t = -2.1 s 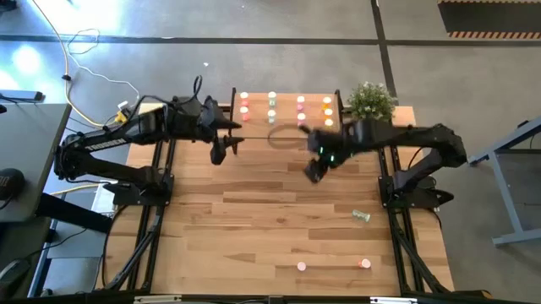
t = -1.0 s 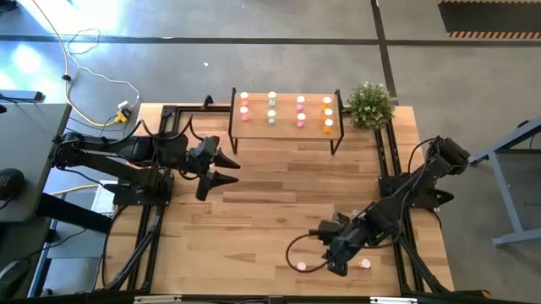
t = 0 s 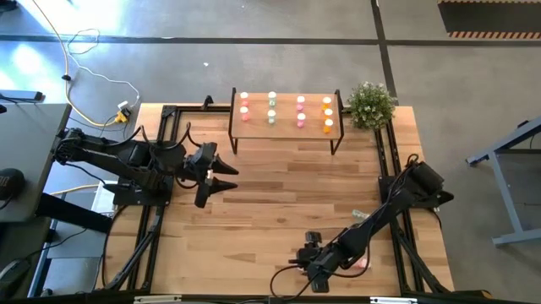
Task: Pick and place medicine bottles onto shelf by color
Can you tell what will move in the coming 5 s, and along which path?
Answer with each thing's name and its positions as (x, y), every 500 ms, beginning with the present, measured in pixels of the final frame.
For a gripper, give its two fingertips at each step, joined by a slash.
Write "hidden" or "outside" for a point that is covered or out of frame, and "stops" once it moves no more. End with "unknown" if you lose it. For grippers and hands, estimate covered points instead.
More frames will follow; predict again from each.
pink bottle with white cap: (301, 266) (301, 266) (298, 238) (296, 210) (298, 178) (307, 140) (308, 125) (304, 124) (302, 123) (301, 125) (299, 129)
robot's left gripper: (239, 174)/(238, 186) (239, 174)/(238, 186) (239, 172)/(238, 183) (235, 158)/(235, 170) (234, 142)/(236, 153) (232, 128)/(235, 138) (230, 125)/(235, 134) stops
robot's right gripper: (302, 273)/(301, 260) (301, 272)/(300, 263) (298, 266)/(298, 260) (292, 234)/(292, 228) (296, 172)/(298, 167) (306, 129)/(309, 124) (304, 131)/(306, 126) (301, 129)/(304, 124) (301, 125)/(303, 120) (300, 126)/(302, 121) (297, 134)/(299, 129)

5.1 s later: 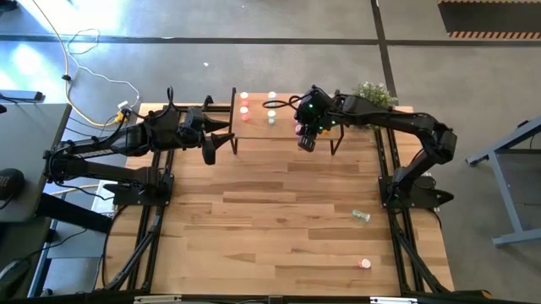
robot's left gripper: (230, 124)/(235, 134) (230, 124)/(235, 134) (230, 124)/(235, 134) (230, 124)/(235, 134) (230, 124)/(235, 134) (232, 129)/(236, 139) (233, 133)/(236, 143) (233, 134)/(235, 144) (233, 137)/(236, 146) (234, 145)/(236, 154) (234, 145)/(236, 154)
robot's right gripper: (297, 134)/(299, 129) (298, 132)/(300, 127) (299, 131)/(302, 124) (300, 131)/(304, 124) (305, 132)/(310, 126) (307, 156)/(312, 150) (325, 196)/(331, 190) (350, 222)/(356, 216) (370, 242)/(374, 234) (371, 262)/(376, 250) (365, 269)/(370, 258)

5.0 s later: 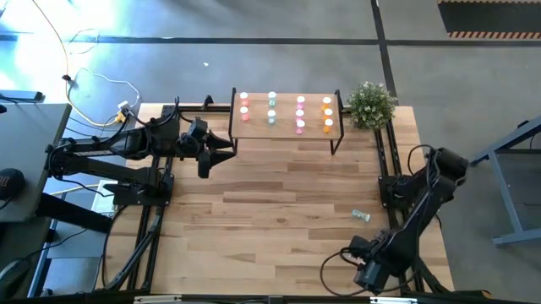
red bottle with white cap: hidden hidden hidden hidden hidden hidden hidden hidden (279, 217) (278, 208) (277, 199)
robot's left gripper: (234, 145)/(236, 154) (234, 145)/(236, 154) (234, 145)/(236, 154) (234, 145)/(236, 154) (234, 145)/(236, 154) (234, 145)/(236, 154) (234, 144)/(236, 153) (232, 149)/(235, 161) (245, 175)/(245, 188) (263, 187)/(262, 200) (273, 190)/(272, 201)
robot's right gripper: (365, 269)/(370, 258) (363, 268)/(368, 257) (362, 268)/(367, 259) (366, 269)/(369, 263) (362, 269)/(365, 263) (363, 269)/(365, 264) (347, 270)/(349, 264) (307, 247)/(310, 242) (283, 219)/(287, 215) (275, 201)/(277, 196) (276, 200)/(277, 195)

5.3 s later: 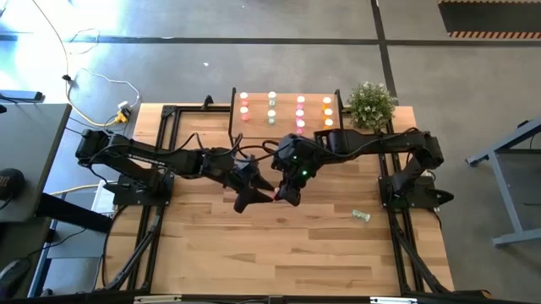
red bottle with white cap: (276, 194) (275, 194) (275, 193) (274, 192) (278, 175) (245, 155) (232, 147) (236, 137) (239, 128) (245, 124) (247, 123)
robot's left gripper: (274, 191)/(273, 201) (275, 193)/(274, 199) (274, 195)/(274, 199) (274, 195)/(273, 200) (276, 178)/(277, 183) (246, 156)/(250, 159) (231, 148)/(236, 150) (238, 143)/(243, 144) (237, 129)/(243, 129) (244, 124)/(249, 125) (245, 124)/(249, 125)
robot's right gripper: (276, 199)/(277, 195) (276, 199)/(277, 195) (276, 198)/(277, 194) (274, 194)/(276, 187) (278, 169)/(281, 163) (293, 136)/(295, 130) (294, 127)/(296, 120) (294, 120)/(297, 112) (295, 117)/(298, 106) (297, 112)/(301, 102) (298, 113)/(301, 103)

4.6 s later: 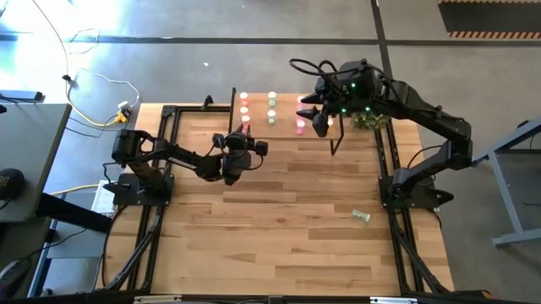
robot's left gripper: (244, 124)/(249, 125) (245, 124)/(249, 125) (246, 125)/(250, 126) (246, 126)/(254, 128) (244, 123)/(254, 125) (242, 119)/(252, 121) (241, 113)/(251, 117) (249, 135)/(258, 141) (258, 131)/(267, 137) (257, 124)/(266, 129) (252, 123)/(262, 127)

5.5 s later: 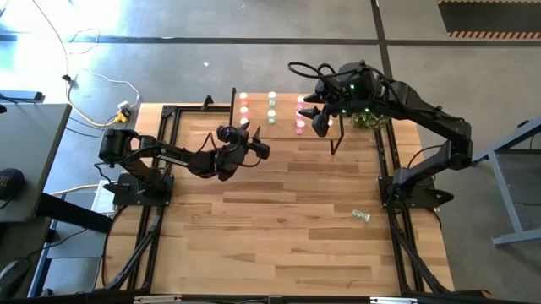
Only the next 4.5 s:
robot's left gripper: (250, 123)/(260, 127) (255, 126)/(264, 131) (261, 141)/(266, 150) (241, 148)/(243, 160) (234, 147)/(235, 159) (235, 143)/(238, 154) (239, 145)/(242, 156) (245, 148)/(248, 159) (246, 148)/(249, 159) (247, 154)/(249, 164)
robot's right gripper: (299, 111)/(304, 101) (306, 115)/(311, 105) (329, 146)/(336, 140) (335, 194)/(345, 190) (350, 216)/(360, 211) (364, 221)/(372, 214) (365, 222)/(371, 214) (364, 223)/(369, 215) (365, 221)/(367, 217) (340, 231)/(342, 228)

